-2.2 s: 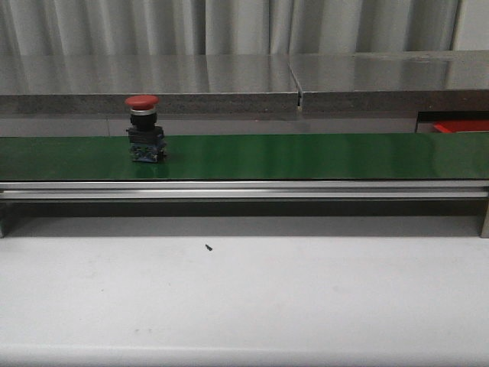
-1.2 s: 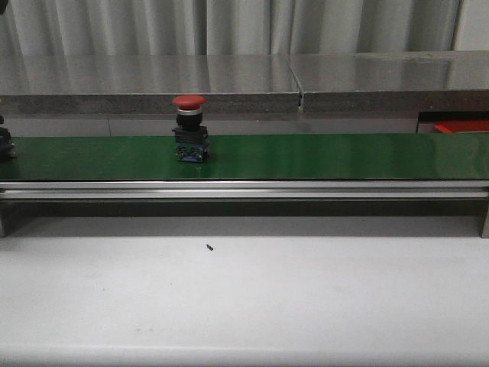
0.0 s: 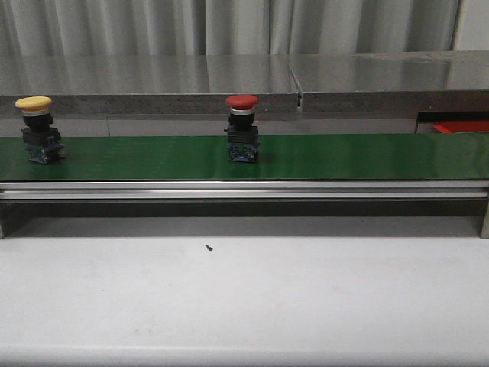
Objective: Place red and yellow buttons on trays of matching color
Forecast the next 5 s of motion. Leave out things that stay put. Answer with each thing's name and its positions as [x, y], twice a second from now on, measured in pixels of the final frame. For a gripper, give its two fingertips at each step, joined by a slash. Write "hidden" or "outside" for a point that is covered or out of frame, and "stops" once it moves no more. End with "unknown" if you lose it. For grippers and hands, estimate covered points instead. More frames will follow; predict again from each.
red mushroom push button: [242, 128] [263, 128] [284, 128] [305, 128] [327, 127] [349, 127] [370, 108] hidden hidden hidden hidden
yellow mushroom push button: [40, 131] [60, 130] [80, 130] [100, 130] [122, 129] [144, 129] [165, 129] [186, 129] [208, 129] [229, 129] [249, 128]
robot's right gripper: outside outside outside [412, 52]/[459, 57] [338, 92]/[378, 92] [334, 116]/[364, 114] [422, 39]/[443, 40] outside outside outside outside

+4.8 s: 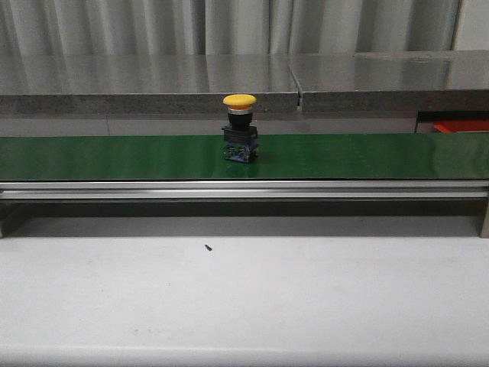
yellow mushroom push button: [241, 128] [260, 128] [282, 128] [306, 128] [328, 128] [363, 118] hidden hidden hidden hidden hidden
robot's right gripper: outside outside outside [412, 93]/[452, 92] [343, 110]/[380, 107] [338, 126]/[356, 124] [465, 59]/[487, 57] outside outside outside outside

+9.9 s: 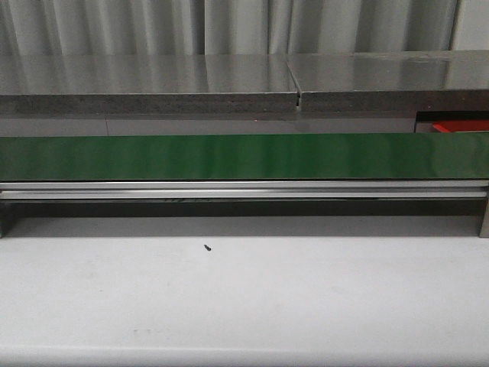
red push button with yellow tab: hidden hidden hidden hidden hidden [8, 131] [31, 130] [53, 129] [80, 129] [104, 129] [126, 129]

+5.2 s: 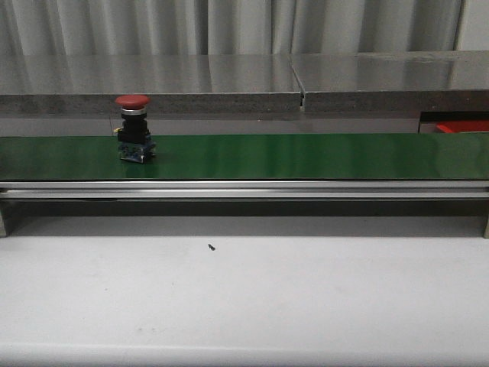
red push button with yellow tab: [135, 129] [157, 129] [181, 128] [205, 128] [228, 128] [249, 128] [271, 128] [293, 127] [311, 126] [445, 56] hidden
yellow push button with yellow tab: hidden hidden [2, 136] [14, 136] [35, 135] [56, 135] [78, 134] [100, 134] [120, 134] [143, 134] [167, 134]
robot's right gripper: outside outside outside outside outside outside [428, 51]/[477, 56] [312, 103]/[352, 104] [300, 111]/[321, 111] [420, 24]/[441, 27] outside

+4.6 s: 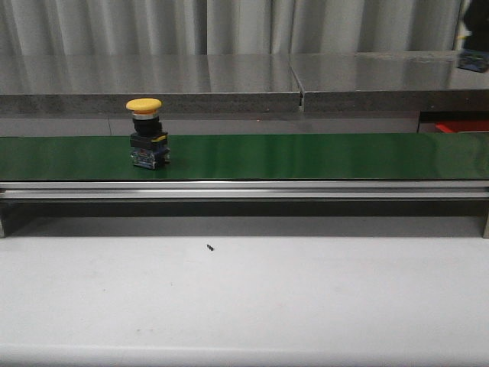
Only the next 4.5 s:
yellow push button with yellow tab: [147, 134] [172, 134] [198, 134] [224, 134] [246, 133] [269, 133] [291, 133] [317, 133] [343, 132] [368, 131]
robot's right gripper: [469, 25]/outside outside outside outside outside outside outside [425, 85]/[460, 87] [358, 121]/[387, 114] [351, 124]/[366, 120]

